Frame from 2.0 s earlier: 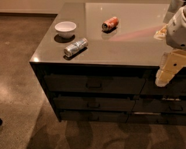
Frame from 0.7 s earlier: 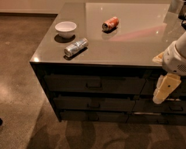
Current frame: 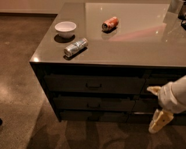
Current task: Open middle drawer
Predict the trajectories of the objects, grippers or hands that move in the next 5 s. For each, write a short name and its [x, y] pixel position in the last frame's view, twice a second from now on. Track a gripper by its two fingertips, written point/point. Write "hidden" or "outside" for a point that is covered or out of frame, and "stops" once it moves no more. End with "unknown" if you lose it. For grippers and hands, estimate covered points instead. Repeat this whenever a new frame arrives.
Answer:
robot gripper: [148, 89]/[151, 132] [145, 90]/[147, 131] [142, 92]/[144, 130] [129, 101]/[133, 135] [124, 102]/[128, 135] [121, 101]/[124, 132] [115, 98]/[117, 126] [114, 99]/[117, 127] [114, 98]/[117, 124] [115, 97]/[118, 121] [115, 95]/[119, 117]

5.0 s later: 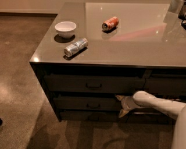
dark gray drawer with metal handle: [94, 104] [94, 104] [94, 104] [93, 108] [93, 113] stops
robot gripper: [115, 95]/[119, 117] [116, 97]/[118, 115] [116, 98]/[118, 116] [117, 101]/[121, 123] [118, 105]/[123, 130] [117, 103]/[124, 132] [117, 103]/[124, 132] [117, 102]/[124, 131] [118, 101]/[123, 128] [115, 105]/[116, 118] [111, 111]/[111, 116]

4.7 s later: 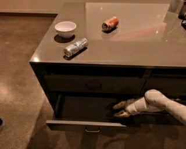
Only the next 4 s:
dark gray drawer with metal handle: [93, 113] [93, 113] [93, 114] [93, 116] [93, 118] [93, 119] [93, 120] [93, 123] [93, 124]
robot gripper: [114, 108]/[114, 115] [109, 113]/[110, 116] [107, 117]/[108, 119] [105, 120]/[106, 121] [106, 123]/[107, 125] [108, 127]/[109, 129] [110, 131]/[111, 133] [112, 133]/[113, 135] [115, 129]/[116, 131]

